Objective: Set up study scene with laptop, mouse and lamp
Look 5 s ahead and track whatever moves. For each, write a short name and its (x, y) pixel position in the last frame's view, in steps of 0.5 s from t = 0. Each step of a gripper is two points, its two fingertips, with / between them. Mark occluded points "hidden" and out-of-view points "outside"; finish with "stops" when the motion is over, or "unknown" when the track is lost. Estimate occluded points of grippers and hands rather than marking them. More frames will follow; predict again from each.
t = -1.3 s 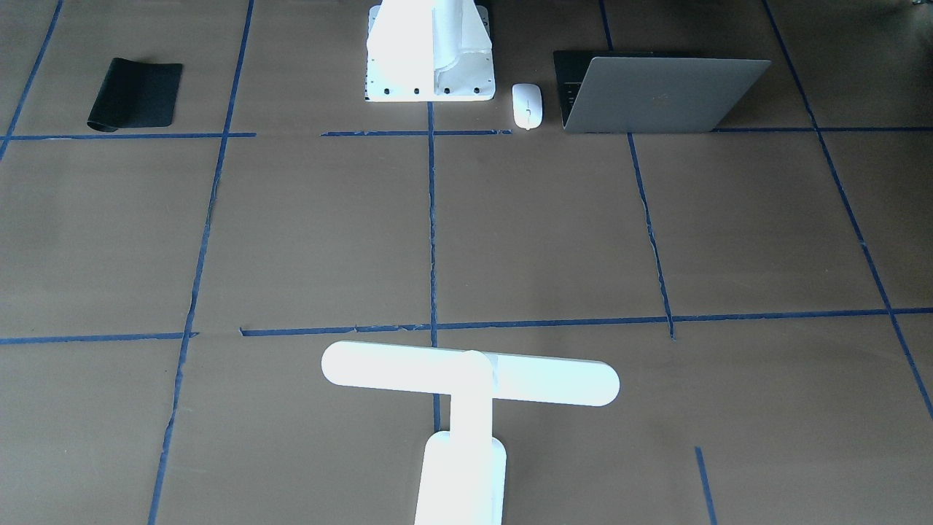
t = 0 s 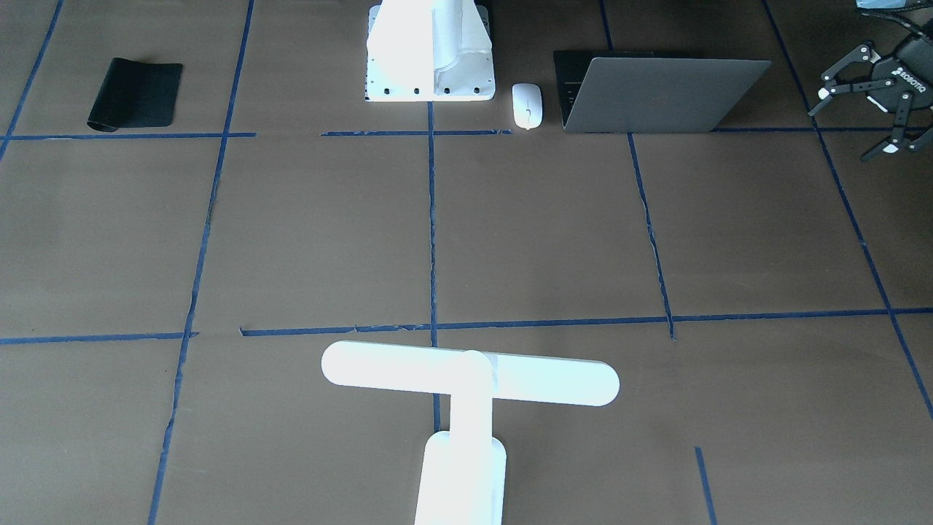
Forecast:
grey laptop: (653, 92) (653, 92) (653, 92) (653, 92) (653, 92) (652, 96) (660, 108) (650, 131) (631, 170) (606, 217) (560, 267)
robot's left gripper: (859, 157)/(809, 117) (748, 110)/(717, 63) (684, 95)/(666, 48) (676, 96)/(663, 52) (668, 87)/(663, 71) (670, 83)/(670, 80) (680, 90)/(679, 88) (662, 106)/(661, 104) (647, 141)/(647, 139) (617, 202)/(616, 199) (560, 257)/(560, 254)

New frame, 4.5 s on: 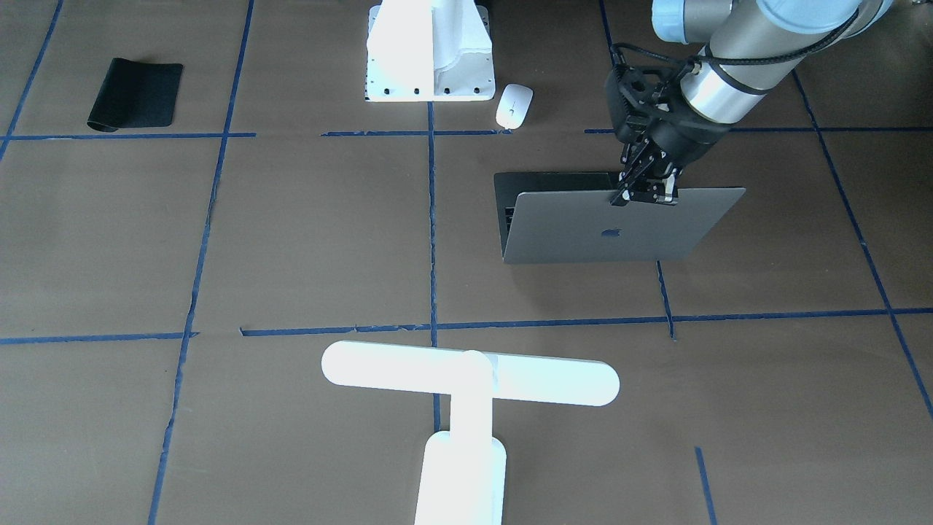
grey laptop: (606, 217) (560, 267) (533, 279) (506, 292) (488, 300) stops
robot's left gripper: (617, 202)/(616, 199) (560, 257)/(560, 254) (516, 304)/(515, 301) (485, 337)/(484, 333) (500, 346)/(497, 332) (511, 350)/(507, 329) (586, 343)/(578, 318) (693, 314)/(679, 284) (782, 266)/(756, 233) (892, 236)/(834, 199) outside/(880, 183)

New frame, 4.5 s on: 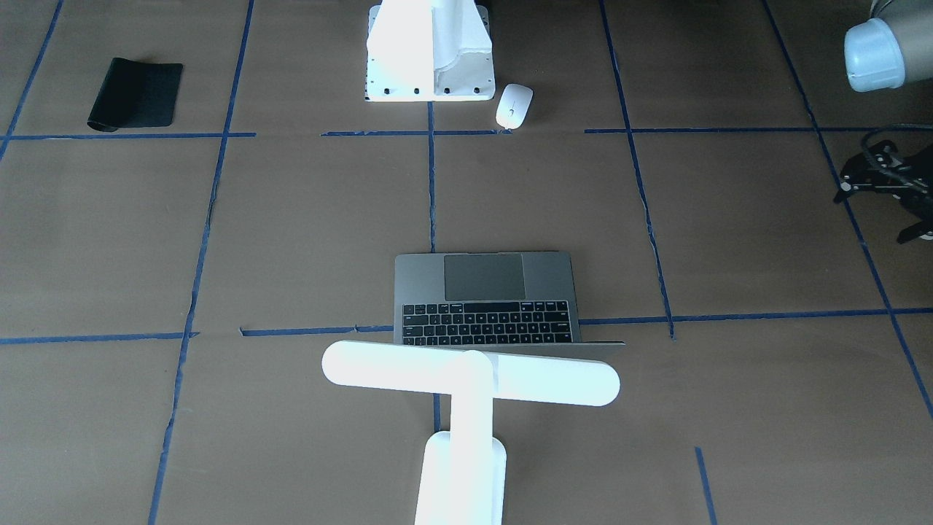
black mouse pad: (137, 95) (137, 95) (137, 95) (137, 95) (137, 95) (137, 95) (140, 96) (147, 99) (155, 102) (180, 134) (215, 179)
robot's left gripper: (892, 236)/(834, 199) outside/(880, 183) outside/(880, 181) outside/(876, 168) outside/(874, 159) stops
robot's right gripper: outside outside outside (42, 103)/outside (66, 102)/(24, 109) (105, 113)/(63, 117) (124, 110)/(88, 114) (113, 110)/(103, 112) (116, 109)/(116, 109) (140, 144)/(140, 144) (172, 193)/(172, 193)

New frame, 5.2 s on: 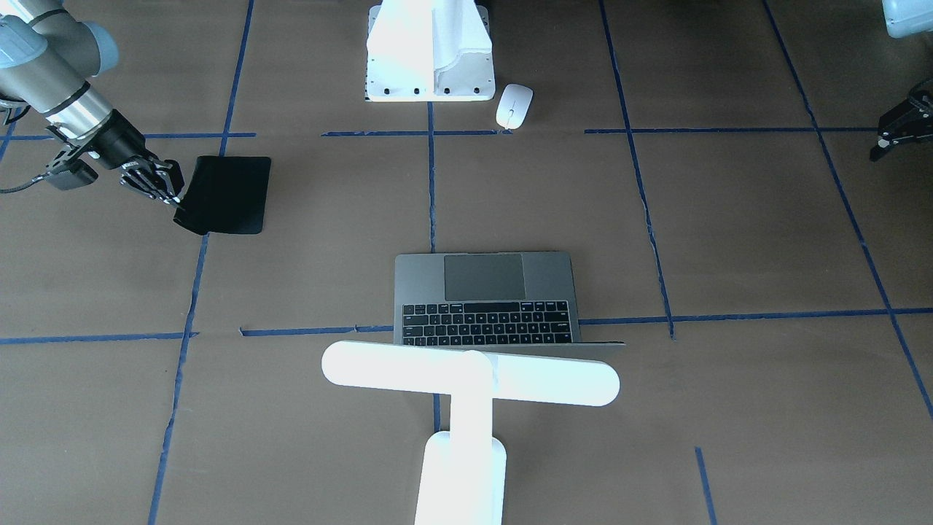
black mouse pad: (226, 194) (257, 235) (288, 277) (319, 318) stops
robot's left gripper: outside/(872, 156) outside/(871, 157) outside/(870, 157) (932, 179)/(870, 157) (917, 173)/(854, 154) (830, 157)/(770, 142) (731, 143)/(674, 129) (657, 122)/(605, 108) (598, 103)/(550, 91) (552, 93)/(509, 80) (534, 110)/(493, 97)
robot's right gripper: (189, 211)/(189, 211) (243, 263)/(242, 263) (289, 318)/(288, 318) (285, 333)/(271, 331) (253, 326)/(205, 323) (173, 308)/(120, 312) (57, 279)/outside outside outside outside outside

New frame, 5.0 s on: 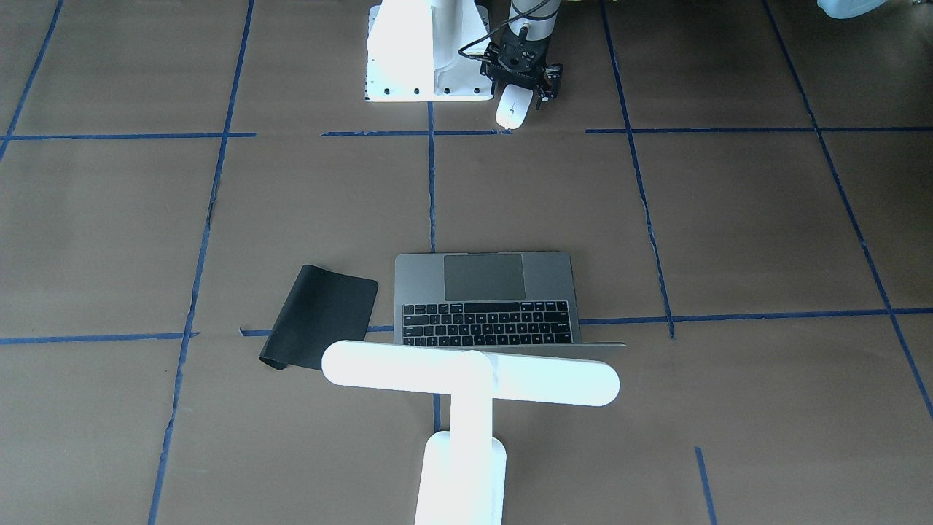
white computer mouse: (513, 106) (513, 106) (512, 105) (510, 101) (498, 115) (482, 138) (451, 171) (391, 223) (332, 276) (309, 296) (305, 300)
robot's left gripper: (534, 110)/(493, 97) (533, 114)/(493, 100) (529, 114)/(496, 103) (523, 111)/(497, 102) (521, 114)/(493, 104) (504, 139)/(473, 129) (474, 175)/(441, 166) (426, 222)/(391, 215) (353, 283)/(316, 279) (324, 314)/(285, 313) (324, 308)/(287, 307)

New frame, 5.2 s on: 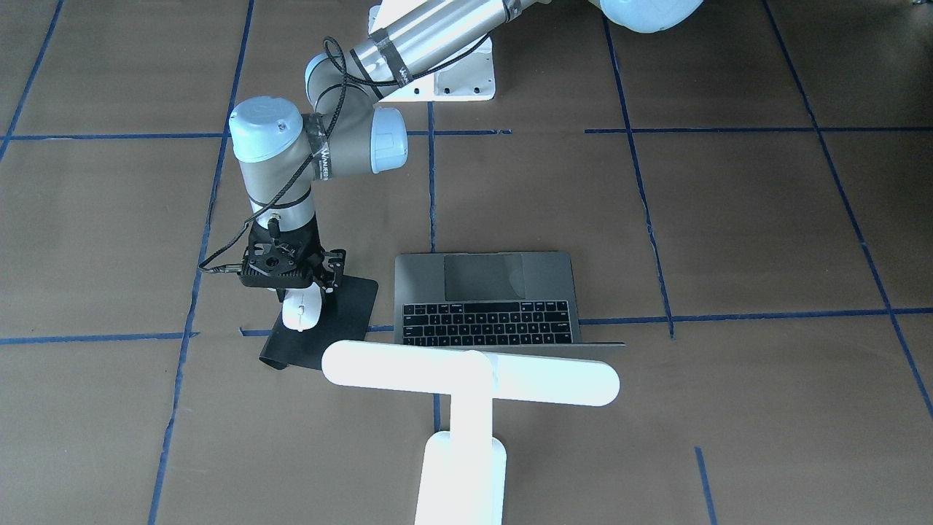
robot's left gripper: (322, 304)/(285, 303) (318, 293)/(261, 290) (342, 284)/(283, 281) (455, 243)/(400, 234) (586, 209)/(532, 191) (716, 195)/(662, 173) (848, 174)/(789, 159) (916, 156)/(858, 150) outside/(879, 146) outside/(920, 138) outside

